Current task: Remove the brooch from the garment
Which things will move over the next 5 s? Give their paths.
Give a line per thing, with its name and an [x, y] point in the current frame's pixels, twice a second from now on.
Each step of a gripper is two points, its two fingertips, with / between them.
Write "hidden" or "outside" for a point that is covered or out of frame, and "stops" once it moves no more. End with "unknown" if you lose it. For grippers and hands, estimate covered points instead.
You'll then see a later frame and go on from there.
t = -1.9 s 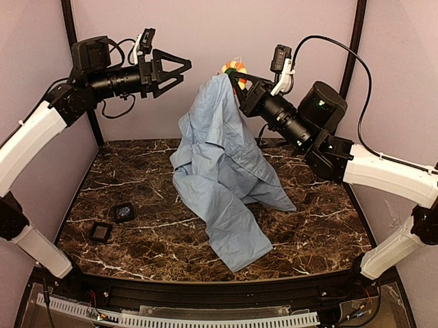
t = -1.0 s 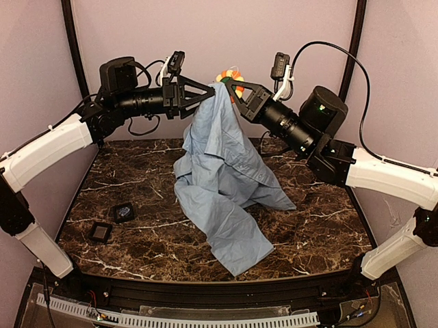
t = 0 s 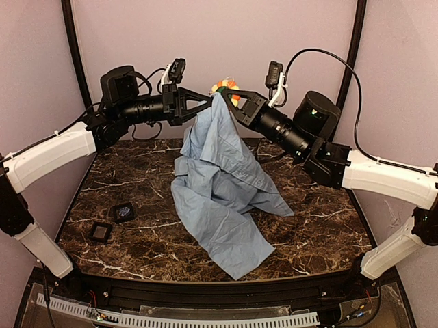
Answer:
orange and yellow flower brooch: [225, 94] [216, 125] [209, 154] [210, 167] [209, 166] [210, 163] [211, 154] [211, 152] [210, 155] [209, 155] [206, 148]
light blue shirt: [222, 189] [215, 207] [212, 218] [211, 223] [211, 223] [213, 223] [220, 223] stops
left gripper: [213, 100]/[212, 102] [203, 127]/[201, 130] [197, 153]/[195, 155] [199, 164]/[198, 167] [200, 163]/[198, 166] [199, 161]/[198, 164] [199, 155]/[198, 158] [202, 153]/[200, 157] [205, 151]/[204, 153] [204, 147]/[203, 150] [201, 141]/[200, 144]
right gripper: [223, 90]/[222, 92] [231, 104]/[230, 108] [227, 129]/[227, 133] [215, 154]/[215, 157] [211, 157]/[212, 160] [212, 155]/[213, 158] [215, 146]/[216, 150] [215, 144]/[216, 147] [215, 147]/[215, 150] [213, 145]/[216, 151] [208, 140]/[213, 148]

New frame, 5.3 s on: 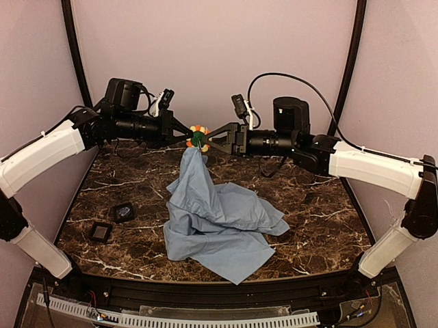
orange and yellow flower brooch: [198, 139] [194, 137] [195, 137] [196, 137] [198, 138] [200, 139] [202, 140] [205, 141] [204, 146] [202, 146] [199, 149]
right gripper: [203, 137]/[203, 140] [196, 141]/[196, 144] [192, 150]/[192, 153] [194, 151]/[194, 154] [200, 151]/[200, 154] [202, 152]/[202, 155] [202, 152]/[202, 155] [202, 152]/[202, 155] [206, 150]/[206, 153] [212, 137]/[212, 141] [198, 145]/[199, 150]

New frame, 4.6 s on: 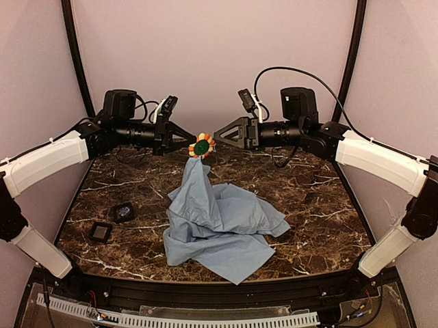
left gripper: [196, 138]/[196, 141] [194, 142]/[194, 145] [196, 140]/[195, 142] [195, 139]/[195, 142] [197, 140]/[193, 147] [200, 142]/[192, 154] [203, 151]/[201, 156] [204, 153]/[202, 156] [204, 155]/[203, 158] [207, 157]/[206, 160] [208, 155]/[207, 158]
right gripper: [214, 133]/[214, 137] [193, 148]/[195, 153] [192, 150]/[193, 154] [195, 148]/[196, 153] [198, 148]/[199, 152] [201, 148]/[201, 152] [202, 149]/[203, 153] [203, 151]/[203, 154] [203, 153]/[203, 156] [209, 154]/[209, 157] [213, 153]/[214, 156]

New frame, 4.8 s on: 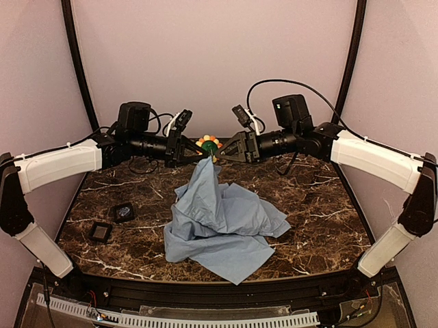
orange and yellow flower brooch: [209, 148] [206, 152] [204, 155] [204, 155] [202, 155] [200, 158] [201, 154] [198, 151] stops
left gripper: [209, 154]/[207, 156] [207, 157]/[206, 160] [206, 160]/[204, 163] [204, 161]/[203, 164] [202, 162]/[200, 164] [200, 164]/[199, 167] [201, 161]/[200, 164] [207, 156]/[205, 160] [209, 152]/[207, 157] [192, 148]/[188, 155] [192, 153]/[190, 156]
right gripper: [215, 152]/[216, 156] [210, 154]/[210, 157] [206, 157]/[206, 160] [206, 158]/[207, 161] [206, 158]/[206, 162] [203, 160]/[204, 163] [204, 157]/[205, 160] [204, 152]/[204, 155] stops

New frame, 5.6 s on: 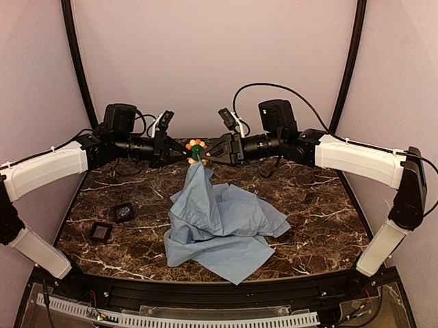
orange and yellow flower brooch: [197, 152] [198, 153] [199, 150] [199, 148] [199, 150] [204, 155] [209, 160] [213, 165] [208, 171] [204, 177] [204, 187]
left gripper: [192, 152]/[191, 156] [192, 153]/[191, 156] [193, 150]/[192, 153] [194, 149]/[193, 151] [196, 151]/[194, 154] [196, 161]/[195, 164] [196, 171]/[195, 174] [197, 178]/[195, 181] [199, 179]/[197, 181] [194, 176]/[193, 179] [191, 173]/[190, 176]
right gripper: [200, 154]/[201, 157] [197, 158]/[198, 161] [202, 156]/[202, 159] [202, 154]/[203, 157] [203, 155]/[204, 158] [209, 159]/[210, 163] [215, 164]/[215, 167] [218, 169]/[219, 172] [213, 175]/[214, 178] [208, 182]/[209, 186] [207, 192]/[209, 195]

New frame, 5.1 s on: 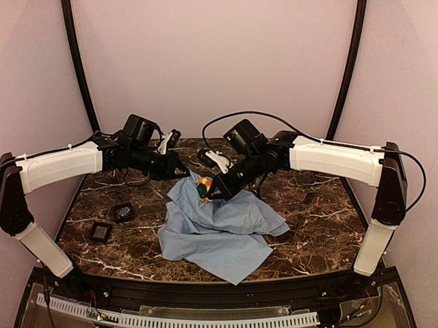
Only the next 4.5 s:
orange and yellow flower brooch: [204, 189] [209, 179] [216, 156] [216, 148] [210, 144] [205, 138] [204, 134] [202, 131] stops
light blue shirt: [216, 228] [212, 222] [207, 217] stops
left gripper: [190, 172]/[190, 175] [178, 166]/[177, 170] [165, 159]/[165, 163] [159, 145]/[154, 148] [165, 133]/[155, 141] [184, 132]/[178, 144] [192, 134]/[191, 143] stops
right gripper: [207, 195]/[209, 198] [211, 184]/[212, 187] [217, 161]/[219, 164] [218, 153]/[218, 157] [214, 149]/[215, 152] [211, 143]/[212, 147] [210, 139]/[211, 143] [209, 136]/[210, 139] stops

